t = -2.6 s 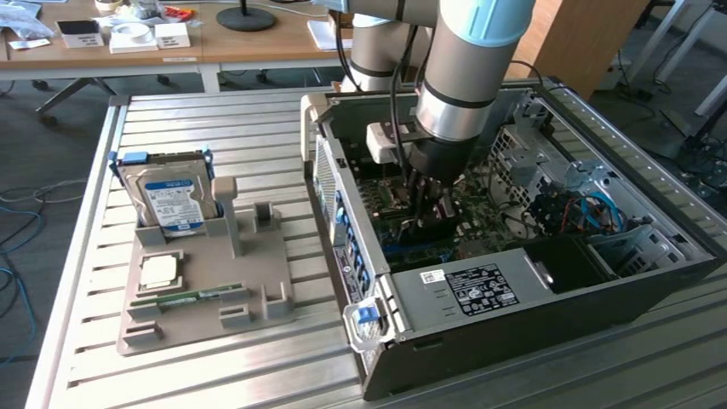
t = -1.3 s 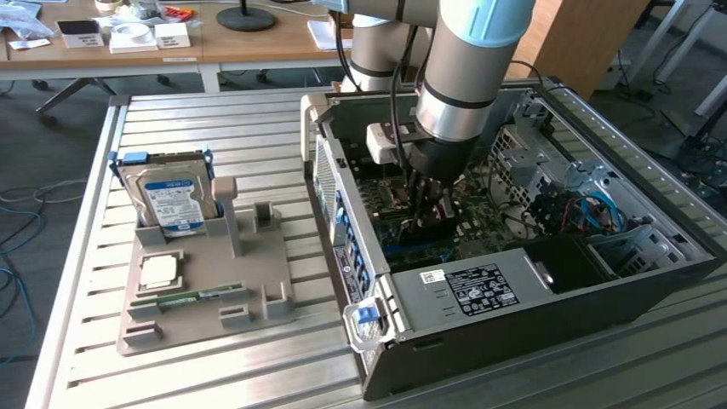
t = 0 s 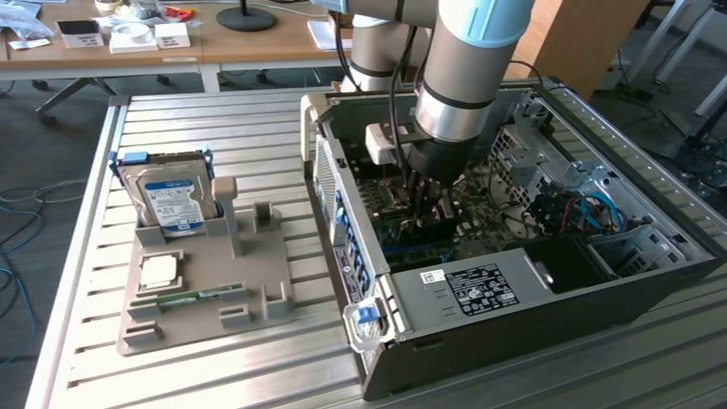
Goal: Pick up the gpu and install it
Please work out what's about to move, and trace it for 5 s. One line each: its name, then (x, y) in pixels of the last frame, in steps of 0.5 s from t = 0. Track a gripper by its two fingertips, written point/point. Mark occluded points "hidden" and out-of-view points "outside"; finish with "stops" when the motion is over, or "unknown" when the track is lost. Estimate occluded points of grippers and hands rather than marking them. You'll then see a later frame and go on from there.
gripper: (412, 221)/(416, 230) (412, 222)/(416, 231) (412, 222)/(416, 231) (411, 222)/(415, 231) (411, 222)/(415, 231) (411, 222)/(415, 231) (410, 218)/(417, 235) (409, 217)/(418, 236) (410, 215)/(419, 234) (411, 209)/(420, 229) (412, 206)/(422, 226)

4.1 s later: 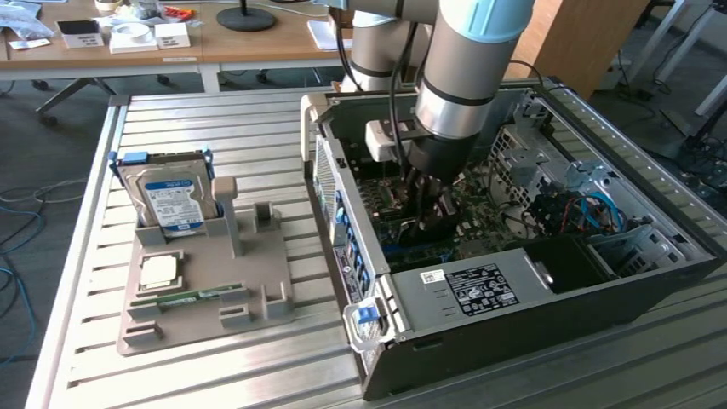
gripper: (410, 214)/(419, 233) (412, 208)/(421, 228) (412, 206)/(422, 225) (413, 203)/(422, 223) (415, 198)/(424, 218) (415, 195)/(425, 215) (416, 195)/(425, 215) (417, 194)/(426, 214) (419, 194)/(429, 214) (423, 193)/(433, 213) (425, 193)/(435, 213)

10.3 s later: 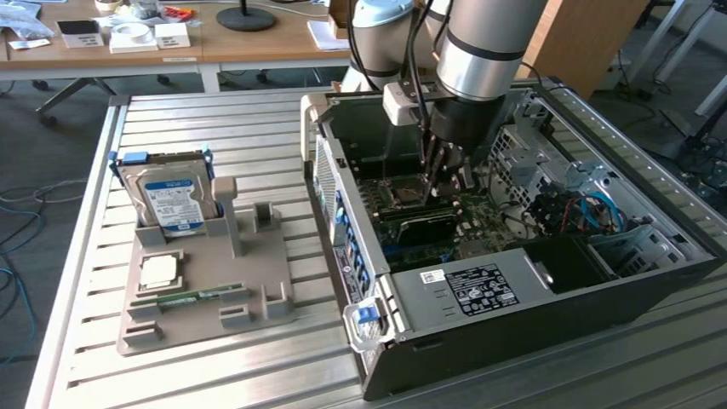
gripper: (430, 201)/(430, 201) (430, 201)/(430, 201) (429, 203)/(429, 204) (428, 208)/(428, 208) (426, 211)/(426, 211) (424, 209)/(424, 209) (421, 211)/(421, 211) (419, 213)/(419, 213) stops

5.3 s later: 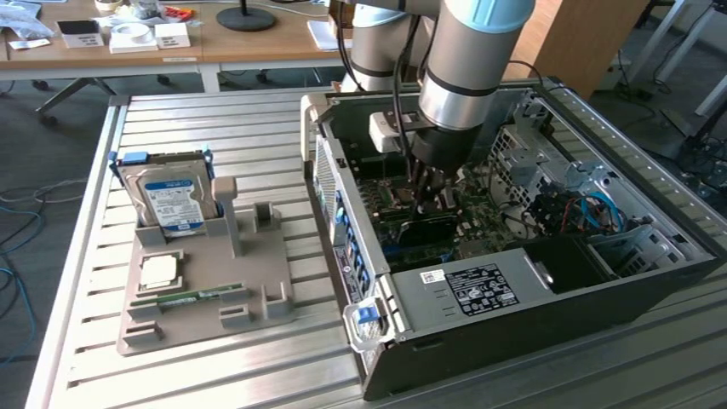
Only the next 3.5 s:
gripper: (417, 217)/(417, 217) (416, 217)/(416, 217) (416, 217)/(416, 218) (415, 217)/(416, 218) (415, 218)/(415, 218) (415, 217)/(415, 217) (418, 209)/(418, 210) (420, 201)/(420, 201)

